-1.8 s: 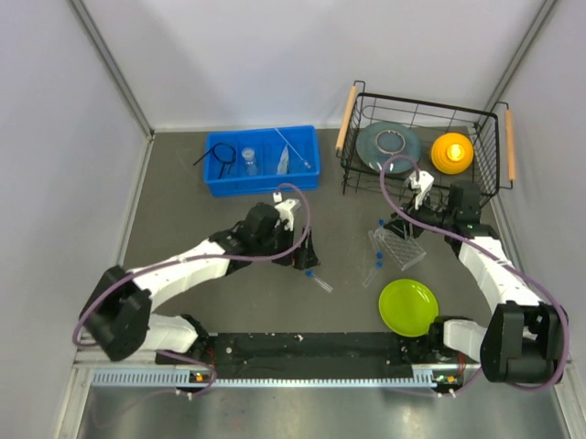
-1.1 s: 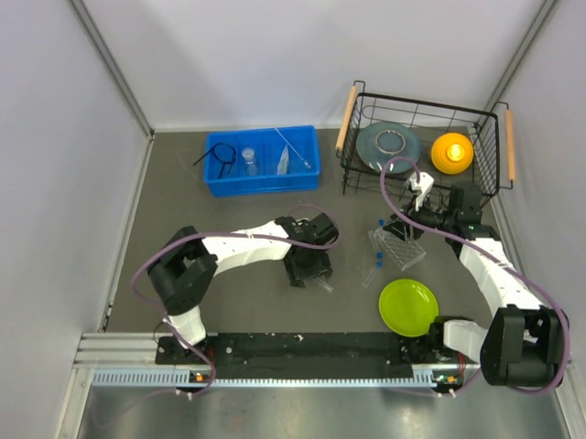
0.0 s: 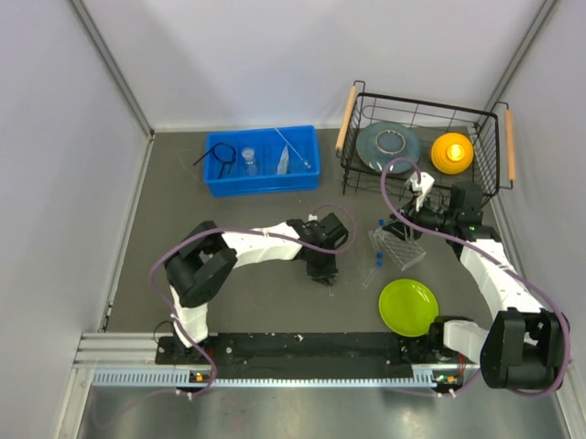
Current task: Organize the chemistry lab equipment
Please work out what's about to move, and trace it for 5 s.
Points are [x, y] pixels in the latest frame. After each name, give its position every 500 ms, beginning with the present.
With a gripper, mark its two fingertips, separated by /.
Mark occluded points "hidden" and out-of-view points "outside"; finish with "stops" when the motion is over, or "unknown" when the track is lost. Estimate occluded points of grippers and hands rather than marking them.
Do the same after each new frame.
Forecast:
blue-capped test tube: [328, 283] [358, 265] [363, 255] [361, 250] [360, 249] [367, 242] [393, 221] [397, 217] [395, 218] stops
robot's left gripper: [331, 283]/[333, 283] [358, 266]/[360, 267] [365, 255]/[367, 256] [360, 249]/[362, 250] [359, 248]/[360, 249] [333, 236]/[350, 244] [280, 230]/[299, 231] [248, 220]/[272, 221] [245, 230]/[270, 232] stops
robot's right gripper: [383, 225]/[390, 216] [368, 239]/[373, 223] [358, 238]/[359, 227] [356, 237]/[357, 233] [357, 236]/[357, 235] [364, 230]/[365, 229] [393, 211]/[395, 210] [402, 204]/[404, 203] [397, 207]/[399, 207] [395, 208]/[397, 207] [394, 211]/[396, 210]

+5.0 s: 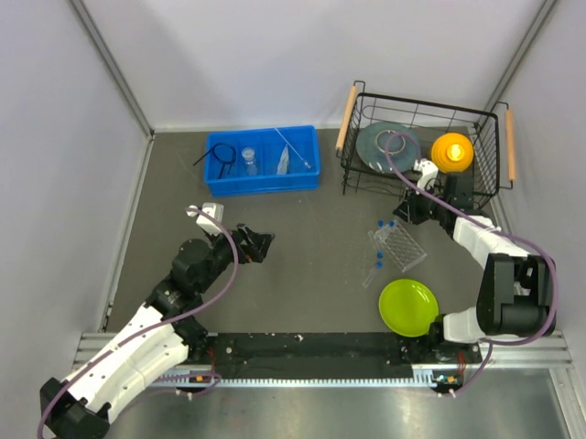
blue-capped test tube: [372, 275] [372, 275] [372, 275] [372, 275] [372, 275] [372, 275] [372, 275] hidden hidden [353, 253] [352, 249]
robot's left gripper: [248, 231]/[272, 234] [249, 233]/[273, 235] [255, 238]/[279, 241] [293, 250]/[313, 256] [352, 267]/[367, 277] [363, 279]/[372, 284] [362, 279]/[368, 283] [354, 277]/[356, 278] [327, 282]/[328, 283] [344, 265]/[345, 266] [344, 261]/[346, 262]
robot's right gripper: [393, 211]/[396, 210] [391, 217]/[395, 215] [392, 215]/[395, 213] [397, 208]/[402, 204] [402, 207]/[408, 203] [402, 207]/[409, 202] [403, 207]/[409, 202] [400, 208]/[406, 203] [393, 212]/[398, 206] [366, 232]/[368, 223] [354, 243]/[354, 236]

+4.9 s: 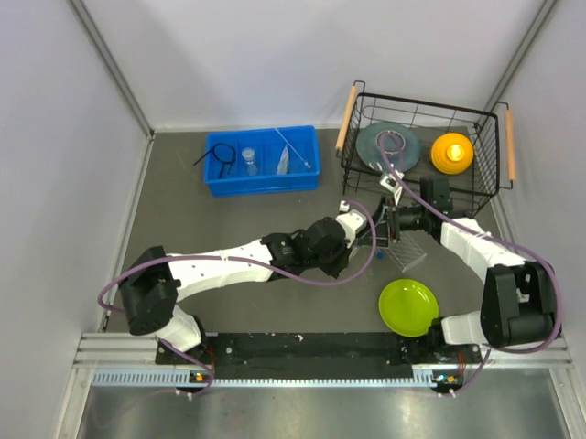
blue-capped test tube: [353, 252] [350, 243] [350, 240] [351, 240] [363, 233] [388, 220] [403, 215] [402, 222] [401, 222] [398, 223] [397, 222]
robot's left gripper: [345, 262]/[346, 263] [341, 253]/[343, 254] [343, 250]/[345, 251] [345, 252]/[346, 254] [326, 235]/[349, 251] [295, 236]/[321, 247] [294, 240]/[319, 250] [292, 243]/[316, 253] stops
robot's right gripper: [355, 242]/[355, 235] [352, 240]/[352, 236] [351, 241]/[350, 238] [350, 238]/[350, 237] [362, 228]/[362, 227] [398, 204]/[400, 203] [408, 206]/[410, 206] [405, 214]/[407, 213] [402, 214]/[405, 213] [399, 215]/[403, 213] [397, 213]/[402, 211]

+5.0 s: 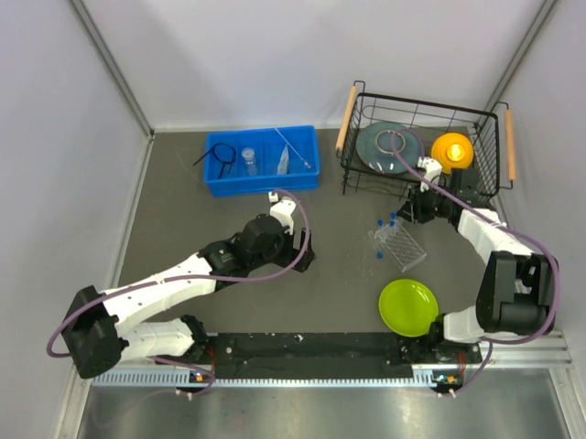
blue-capped test tube: [375, 244] [375, 244] [375, 244] [375, 244] [375, 244] [375, 244] [375, 244] hidden hidden hidden [362, 251]
robot's left gripper: [289, 245]/[314, 255] [289, 245]/[313, 254] [289, 244]/[313, 254] [289, 244]/[313, 254] [289, 245]/[314, 255] [286, 243]/[311, 252] [260, 236]/[287, 239] [259, 238]/[286, 240] [259, 239]/[286, 241] [258, 240]/[285, 242] [266, 244]/[291, 246]
robot's right gripper: [397, 213]/[402, 211] [400, 208]/[404, 206] [406, 216]/[409, 214] [401, 218]/[405, 216] [397, 218]/[401, 216] [399, 211]/[404, 207] [364, 248]/[368, 238] [367, 262]/[373, 252] [371, 254]/[378, 244] [372, 255]/[378, 247] [369, 255]/[370, 253]

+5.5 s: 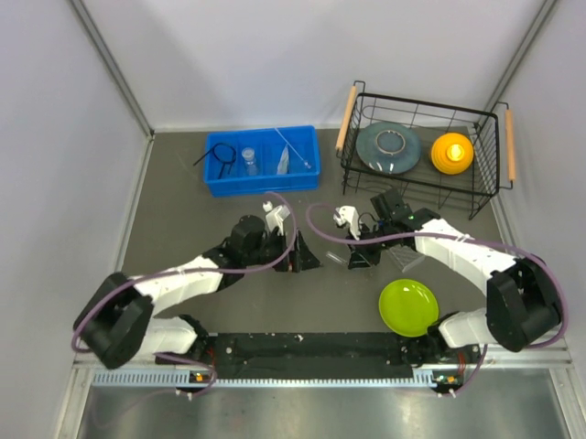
blue-capped test tube: [340, 261] [337, 270] [336, 273] [335, 273] [339, 246] [342, 220] [342, 209] [341, 207] [341, 207] [345, 207] [354, 208]
robot's left gripper: [306, 264]/[323, 264] [333, 275]/[336, 266] [333, 274]/[335, 268] [334, 271]/[334, 270] [334, 243]/[334, 242] [333, 210]/[333, 210] [339, 208]/[339, 208] [337, 207]/[337, 206] [338, 208]/[338, 208] [339, 208]/[339, 208] [326, 216]/[332, 210]
robot's right gripper: [348, 266]/[348, 264] [347, 275]/[347, 273] [346, 276]/[347, 275] [347, 279]/[347, 273] [357, 250]/[364, 222] [349, 220]/[353, 210] [345, 209]/[347, 211] [346, 204]/[347, 206] [349, 202]/[350, 204] [350, 201]/[350, 202] [362, 201]/[363, 201]

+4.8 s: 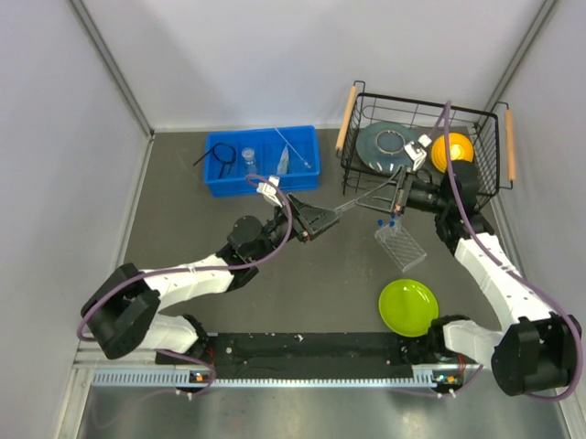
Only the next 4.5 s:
blue-capped test tube: [348, 206] [371, 218] [393, 231] [391, 234] stops
robot's left gripper: [337, 217]/[340, 211] [277, 212]/[296, 209] [261, 238]/[285, 236] [260, 238]/[284, 237] [259, 238]/[283, 238] [259, 239]/[283, 238] [258, 238]/[283, 238] [253, 239]/[279, 239] [217, 190]/[248, 191] [194, 189]/[227, 194]
robot's right gripper: [357, 199]/[357, 200] [380, 213]/[382, 212] [397, 224]/[400, 223] [395, 228]/[397, 227] [391, 231]/[393, 230] [389, 233]/[391, 232] [386, 234]/[390, 232] [388, 234]/[400, 226] [444, 165]/[487, 152] [471, 139]/[521, 140]

